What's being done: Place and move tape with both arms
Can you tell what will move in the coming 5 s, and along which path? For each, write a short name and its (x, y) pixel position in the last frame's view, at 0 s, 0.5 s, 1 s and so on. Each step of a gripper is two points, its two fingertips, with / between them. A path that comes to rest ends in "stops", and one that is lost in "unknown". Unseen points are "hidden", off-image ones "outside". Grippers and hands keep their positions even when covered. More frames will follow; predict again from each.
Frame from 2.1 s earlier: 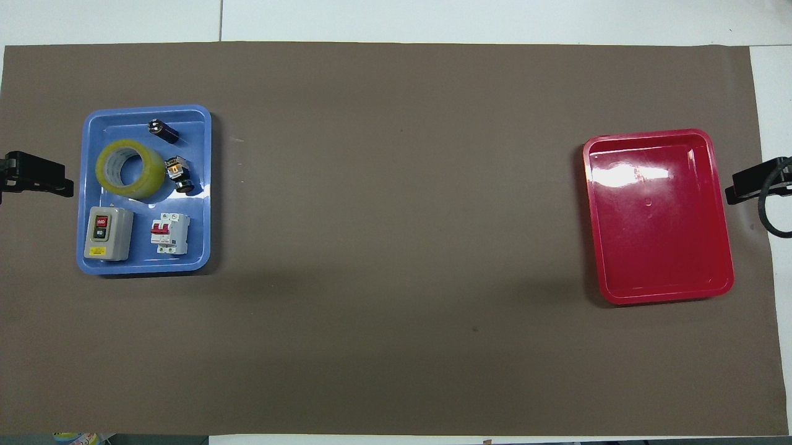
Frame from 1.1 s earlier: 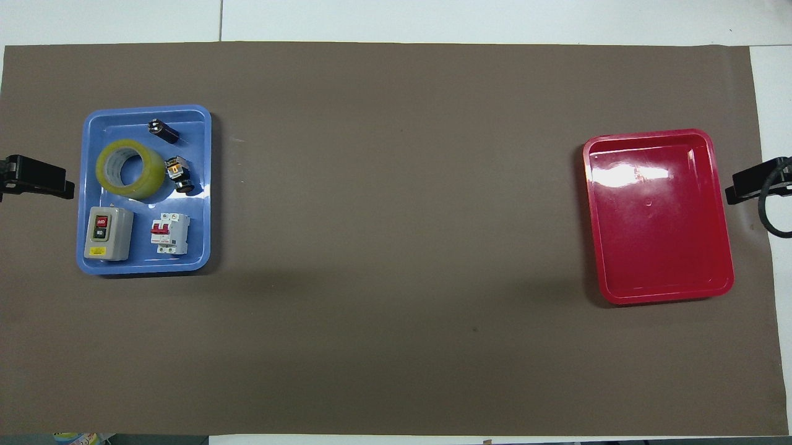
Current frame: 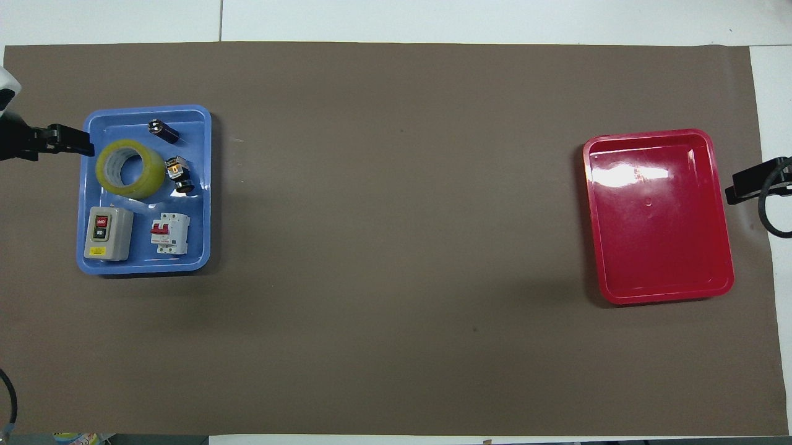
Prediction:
yellow tape roll: (130, 169) (130, 169) (130, 169) (128, 170) (113, 173) (194, 170) (316, 190) (374, 209) (401, 220) stops
robot's left gripper: (81, 148)/(27, 152) (109, 157)/(62, 162) (122, 164)/(79, 169) (120, 175)/(100, 178) (91, 175)/(80, 176) (164, 169)/(153, 171) (308, 192)/(298, 196) (369, 213)/(359, 216) (384, 220)/(368, 224) (344, 196)/(298, 211) (218, 186)/(165, 198)
robot's right gripper: outside/(734, 194) outside/(734, 194) outside/(734, 194) outside/(734, 194) outside/(734, 194) outside/(734, 194) outside/(734, 194) outside/(734, 194) outside/(734, 194) outside/(728, 195) (594, 175)/(534, 180)

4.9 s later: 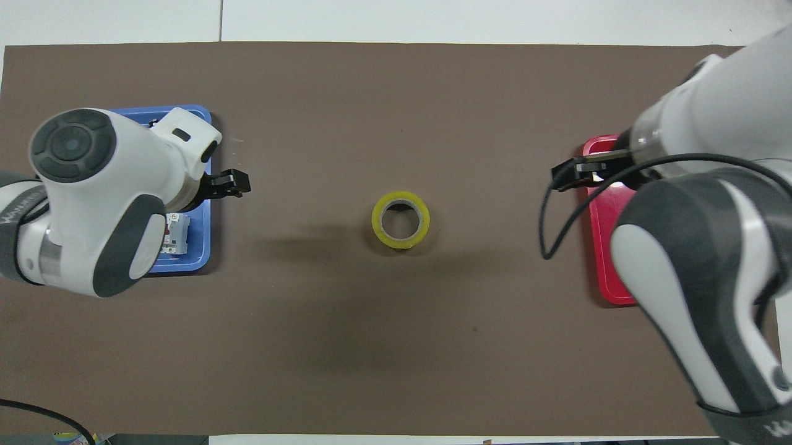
yellow tape roll: (401, 220) (401, 220) (401, 220) (401, 220) (401, 220) (422, 212) (579, 172) (661, 192) (657, 205) (651, 209) (651, 209)
robot's left gripper: (231, 188)/(179, 200) (133, 185)/(77, 198) (50, 177)/outside (56, 193)/outside (55, 189)/outside stops
robot's right gripper: (627, 176)/(565, 183) (481, 176)/(433, 175) (440, 200)/(396, 199) (449, 213)/(405, 213) (440, 219)/(416, 220) (444, 210)/(434, 210) (621, 161)/(610, 164) (702, 181)/(692, 184) (681, 198)/(672, 200) (693, 190)/(665, 197) (746, 179)/(696, 193)

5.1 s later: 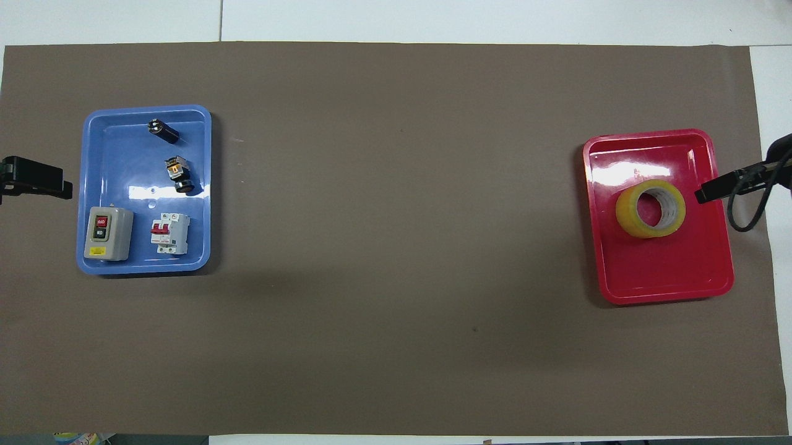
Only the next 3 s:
robot's right gripper: (755, 181)/(704, 194) outside/(753, 189) outside/(769, 191) outside/(774, 192) outside/(779, 195) outside/(762, 195) outside/(761, 187)

